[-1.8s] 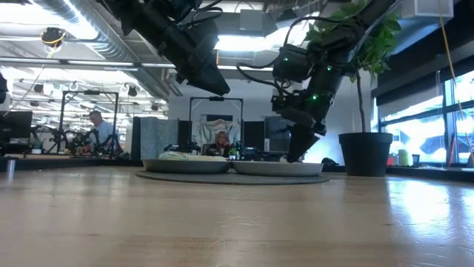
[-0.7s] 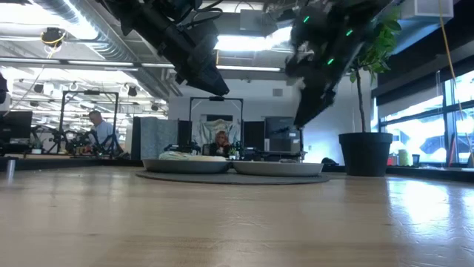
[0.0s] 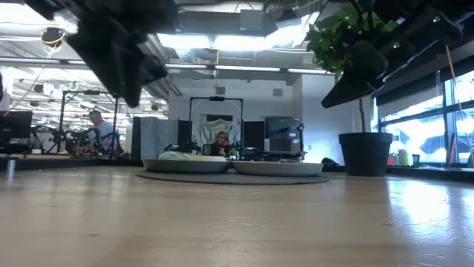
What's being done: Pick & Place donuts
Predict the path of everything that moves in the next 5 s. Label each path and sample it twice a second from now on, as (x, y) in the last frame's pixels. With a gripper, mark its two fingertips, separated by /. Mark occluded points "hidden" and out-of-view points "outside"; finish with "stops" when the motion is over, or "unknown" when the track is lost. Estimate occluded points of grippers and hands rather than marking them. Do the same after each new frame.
robot's left gripper: (134, 107)/(120, 99) (99, 98)/(77, 88) (127, 81)/(110, 67) (132, 85)/(111, 65) (97, 107)/(70, 88) outside outside outside outside outside (17, 143)/(16, 143)
robot's right gripper: (324, 103)/(325, 105) (327, 107)/(328, 109) (330, 111)/(331, 112) (321, 103)/(322, 104) stops

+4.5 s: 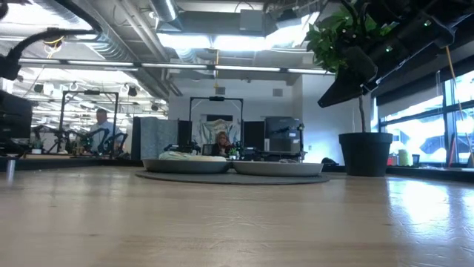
small orange-glazed donut: hidden hidden hidden (262, 140) (266, 156) (267, 160) stops
robot's left gripper: outside (17, 143)/(16, 143) (242, 107)/(242, 107) (257, 143)/(257, 143) (262, 154)/(262, 154) (262, 166)/(262, 166) (262, 164)/(263, 164) (260, 164)/(261, 164) (258, 162)/(259, 162) (256, 160)/(261, 161) (250, 137)/(255, 138)

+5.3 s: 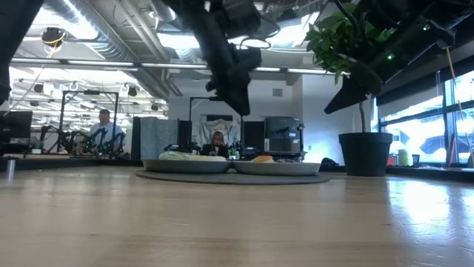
robot's left gripper: (243, 115)/(247, 115) (260, 112)/(259, 110) (328, 89)/(330, 84) (427, 65)/(444, 48) (472, 107)/outside outside outside outside outside outside outside
robot's right gripper: (327, 111)/(327, 111) (327, 106)/(325, 108) (340, 98)/(332, 104) (337, 99)/(331, 104) (336, 102)/(331, 106) (333, 104)/(329, 107) stops

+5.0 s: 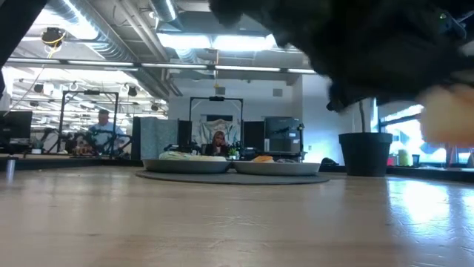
large chocolate-glazed donut: (461, 113) (278, 70) (225, 114) (183, 148) (185, 149) (180, 154) (176, 159) stops
robot's left gripper: outside (271, 70)/(271, 70) (184, 129)/(184, 129) (175, 145)/(175, 145) (182, 134)/(182, 134) (170, 139)/(170, 139) (169, 152)/(170, 152) (167, 151)/(173, 151) (199, 75)/(199, 66) (68, 38)/(16, 13) outside

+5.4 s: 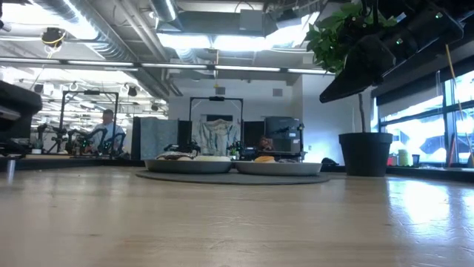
small chocolate-topped donut: hidden hidden (6, 122) (135, 133) (247, 151) (250, 167) (252, 170) stops
robot's left gripper: outside outside outside (217, 97)/(217, 97) (245, 151)/(245, 151) (247, 165)/(248, 165) (248, 163)/(251, 164) (241, 149)/(245, 149) (215, 109)/(217, 107) (203, 98)/(205, 95) (203, 99)/(204, 96)
robot's right gripper: (322, 97)/(322, 100) (322, 97)/(321, 99) (320, 95)/(320, 97) (311, 80)/(311, 82) (308, 78)/(308, 79) (308, 81)/(310, 84) (308, 81)/(310, 83) (308, 80)/(309, 83) (293, 79)/(294, 82) (256, 125)/(254, 123) (248, 158)/(245, 156)

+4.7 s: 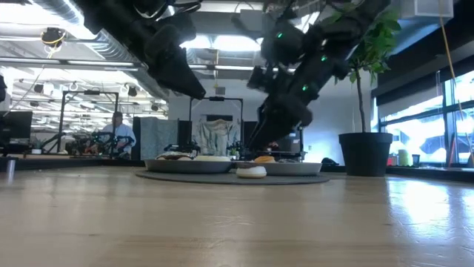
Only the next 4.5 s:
small chocolate-topped donut: (251, 171) (251, 171) (252, 171) (252, 161) (266, 138) (278, 149) (276, 150) (277, 152) (278, 155) (278, 156)
robot's left gripper: (203, 98)/(204, 96) (203, 98)/(204, 96) (203, 98)/(204, 96) (203, 98)/(204, 96) (204, 98)/(205, 95) (204, 98)/(205, 95) (204, 98)/(205, 95) (204, 98)/(205, 95) (204, 98)/(205, 95) (210, 93)/(213, 90)
robot's right gripper: (249, 147)/(247, 145) (248, 158)/(245, 156) (249, 169)/(246, 167) (249, 165)/(248, 164) (265, 133)/(265, 133) (278, 146)/(279, 145) (276, 147)/(276, 146) (278, 153)/(278, 153) stops

